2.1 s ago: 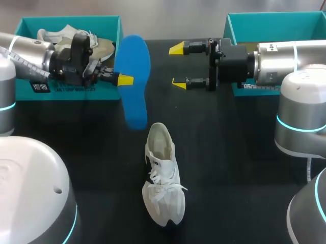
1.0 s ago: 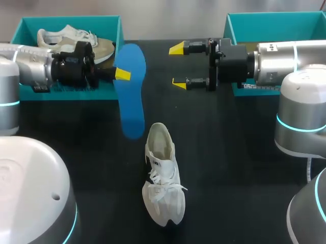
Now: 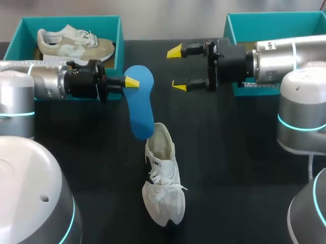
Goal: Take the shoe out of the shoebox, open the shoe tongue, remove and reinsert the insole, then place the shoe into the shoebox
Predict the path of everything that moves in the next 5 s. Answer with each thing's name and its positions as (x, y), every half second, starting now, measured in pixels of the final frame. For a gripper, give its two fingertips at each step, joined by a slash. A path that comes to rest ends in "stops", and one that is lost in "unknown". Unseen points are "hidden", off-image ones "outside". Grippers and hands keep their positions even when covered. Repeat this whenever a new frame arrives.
robot's right gripper: (166, 52)/(171, 78) (155, 38)/(170, 64) (141, 23)/(166, 48) (130, 27)/(164, 43) (115, 38)/(151, 44) (107, 33)/(144, 37) (120, 26)/(156, 36) (127, 21)/(160, 38) (143, 33)/(169, 55) (160, 44)/(178, 67) (173, 49)/(177, 75)

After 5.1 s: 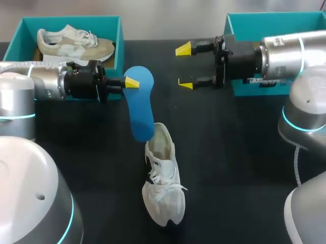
blue and black insole: (140, 101) (139, 100) (135, 91) (126, 72) (122, 62) (123, 54) (125, 55) (127, 59) (129, 63) (131, 69) (133, 73)
robot's left gripper: (138, 83)/(138, 82) (138, 83)/(138, 82) (130, 69)/(130, 68) (124, 59)/(123, 59) (122, 58)/(122, 59) (124, 55)/(124, 57) (127, 53)/(127, 55) (129, 53)/(129, 55) (128, 58)/(128, 60) (131, 67)/(131, 69) (132, 71)/(132, 72)

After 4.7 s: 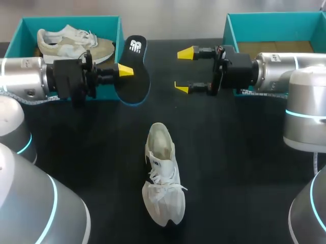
blue and black insole: (132, 72) (134, 74) (134, 74) (134, 74) (134, 74) (134, 74) (134, 74) (134, 75) (137, 76) (139, 77) (140, 78)
robot's left gripper: (132, 69)/(132, 71) (132, 71)/(132, 73) (132, 72)/(132, 73) (132, 72)/(132, 73) (132, 72)/(132, 73) (132, 72)/(132, 73) (132, 72)/(132, 73) (132, 72)/(132, 73) (134, 72)/(134, 74) (138, 74)/(138, 75) (139, 75)/(139, 76)
robot's right gripper: (176, 53)/(173, 79) (176, 53)/(173, 79) (176, 53)/(173, 79) (171, 55)/(171, 80) (156, 59)/(158, 83) (156, 62)/(159, 85) (155, 65)/(158, 88) (145, 67)/(149, 88) (142, 73)/(146, 92) (141, 78)/(144, 89) (142, 81)/(144, 89)

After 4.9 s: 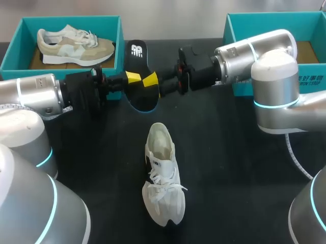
blue and black insole: (140, 78) (140, 78) (140, 78) (140, 79) (143, 81) (149, 85) (155, 88) (159, 93) (162, 99) (163, 101) (163, 102)
robot's left gripper: (139, 75)/(139, 76) (139, 75)/(139, 76) (139, 75)/(139, 76) (139, 75)/(139, 76) (128, 66)/(127, 87) (123, 69)/(115, 98) (125, 77)/(114, 105) (123, 80)/(111, 108) (124, 92)/(115, 117) (122, 95)/(115, 116) (124, 97)/(117, 118)
robot's right gripper: (142, 81)/(144, 89) (142, 82)/(143, 88) (141, 82)/(142, 88) (141, 85)/(141, 86) (145, 87)/(145, 88) (149, 91)/(149, 91) (155, 96)/(155, 96) (160, 101)/(160, 101) (163, 110)/(163, 110) (162, 113)/(162, 114) (161, 115)/(161, 115)

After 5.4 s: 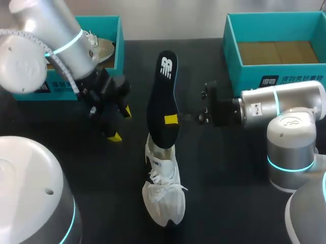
blue and black insole: (164, 102) (165, 101) (162, 99) (159, 98) (158, 97) (157, 95) (158, 97) (158, 97) (158, 97) (158, 98) (158, 102)
robot's left gripper: (126, 115)/(118, 136) (127, 121)/(119, 143) (136, 125)/(130, 149) (137, 128)/(130, 151) (139, 133)/(133, 156) (140, 132)/(134, 155) (140, 132)/(134, 155) (140, 126)/(137, 150) stops
robot's right gripper: (163, 117)/(163, 117) (165, 116)/(165, 116) (162, 115)/(162, 114) (159, 115)/(159, 114) (157, 114)/(157, 114) (158, 114)/(158, 113) (158, 116)/(158, 115) (158, 115)/(158, 115) (158, 115)/(158, 115) (157, 116)/(157, 115) (156, 120)/(156, 120)

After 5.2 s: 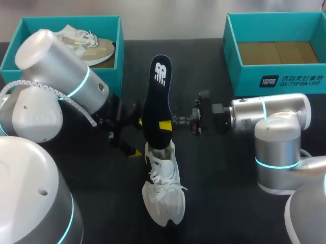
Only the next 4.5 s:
blue and black insole: (158, 104) (161, 110) (161, 117) (160, 124) (160, 128) (159, 130) stops
robot's right gripper: (158, 122)/(158, 121) (161, 126)/(161, 126) (160, 132)/(160, 132) (159, 140)/(159, 139) (158, 147)/(158, 147) (158, 146)/(158, 146) (157, 146)/(157, 146) (157, 146)/(157, 143) (156, 146)/(156, 142) (155, 146)/(155, 140)

